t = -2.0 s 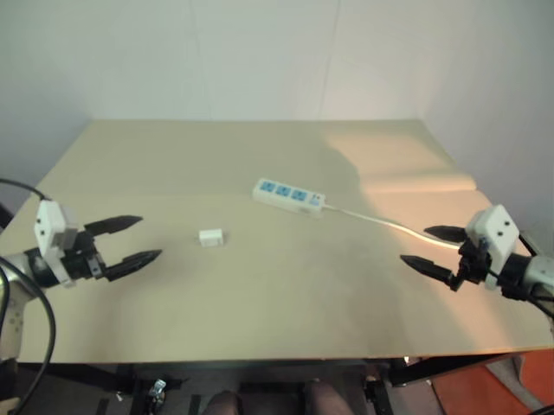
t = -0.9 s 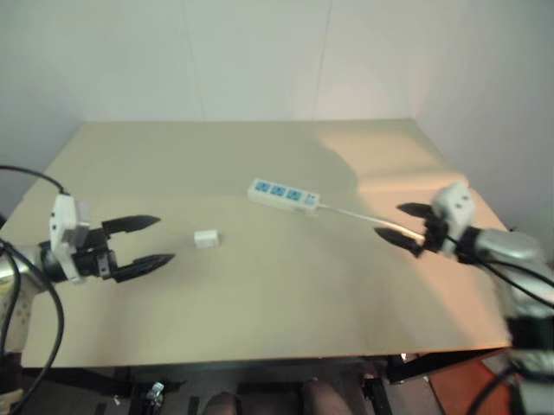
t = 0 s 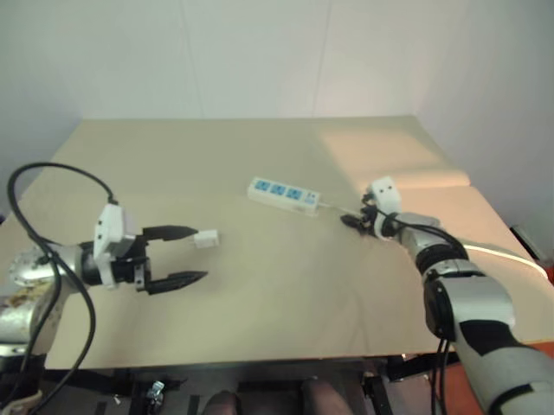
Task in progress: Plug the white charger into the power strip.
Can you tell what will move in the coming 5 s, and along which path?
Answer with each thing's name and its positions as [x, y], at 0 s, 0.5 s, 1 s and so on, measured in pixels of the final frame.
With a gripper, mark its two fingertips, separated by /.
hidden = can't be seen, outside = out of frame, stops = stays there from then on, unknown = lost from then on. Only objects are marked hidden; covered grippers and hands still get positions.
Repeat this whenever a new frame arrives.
white power strip with blue sockets: [283, 196] [271, 198] [271, 199] [271, 199] [271, 200] [287, 217] [294, 224] stops
left gripper: [199, 231]/[209, 272] [202, 233]/[211, 275] [208, 232]/[216, 273] [209, 232]/[218, 274] stops
right gripper: [360, 206]/[340, 217] [345, 216]/[340, 219] [338, 217]/[330, 225] [341, 216]/[331, 225] [336, 225]/[332, 229] [353, 252]/[351, 256] [361, 247]/[349, 267] [351, 227]/[328, 244] [334, 232]/[312, 247] [325, 229]/[304, 246] [322, 231]/[299, 248]

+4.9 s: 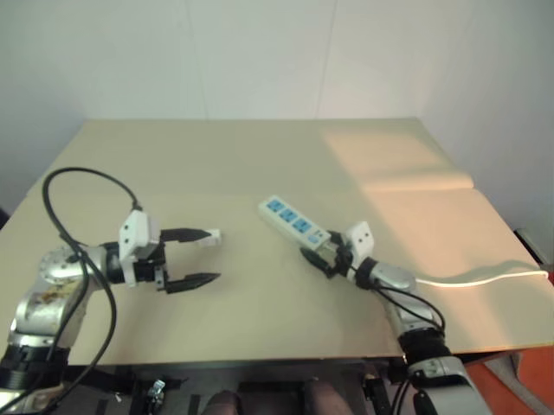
white power strip with blue sockets: [294, 226] [293, 226] [321, 264] [295, 285] [263, 287] [257, 282] [253, 278] stops
white charger: [209, 238] [209, 238] [209, 238] [209, 238] [208, 238] [206, 239] [203, 239] [203, 239] [213, 234] [235, 220] [264, 197]
left gripper: [212, 234]/[221, 274] [212, 233]/[222, 274] [210, 224]/[220, 264] [215, 197]/[226, 237] [213, 189]/[222, 224] [208, 209]/[216, 236] [204, 227]/[210, 247] [206, 231]/[212, 252] [217, 228]/[221, 245] [243, 212]/[246, 227] [273, 183]/[275, 198]
right gripper: [322, 231]/[299, 248] [319, 231]/[299, 246] [354, 258]/[343, 285] [328, 270]/[324, 305] [295, 267]/[293, 303] [289, 264]/[287, 299] [284, 261]/[281, 295] stops

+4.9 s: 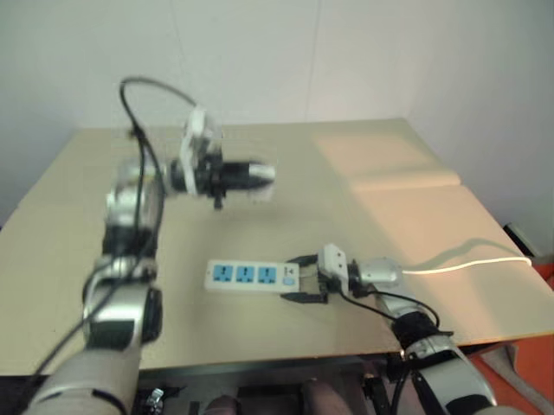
white power strip with blue sockets: [252, 277] [253, 278] [253, 282] [254, 284] [254, 284] [254, 284] [255, 286] [255, 286] [261, 290] [266, 292] [266, 292]
white charger: [261, 182] [274, 257] [272, 264] [270, 270] [269, 275] [268, 278] [269, 279] [269, 281] [276, 284] [281, 287] [281, 287]
left gripper: [270, 167]/[272, 182] [286, 246]/[287, 262] [282, 254]/[283, 269] [280, 261]/[281, 276] [278, 265]/[279, 280] [276, 268]/[277, 283] [267, 258]/[268, 285] [243, 252]/[242, 288] [206, 253]/[205, 293] [177, 256]/[178, 298] [171, 259]/[173, 301]
right gripper: [284, 262]/[280, 296] [286, 263]/[280, 296] [287, 268]/[281, 301] [287, 270]/[281, 303] [287, 270]/[281, 303] [287, 270]/[281, 303] [289, 271]/[282, 305] [288, 271]/[283, 306] [304, 277]/[302, 314] [332, 277]/[333, 317] [364, 270]/[364, 312]

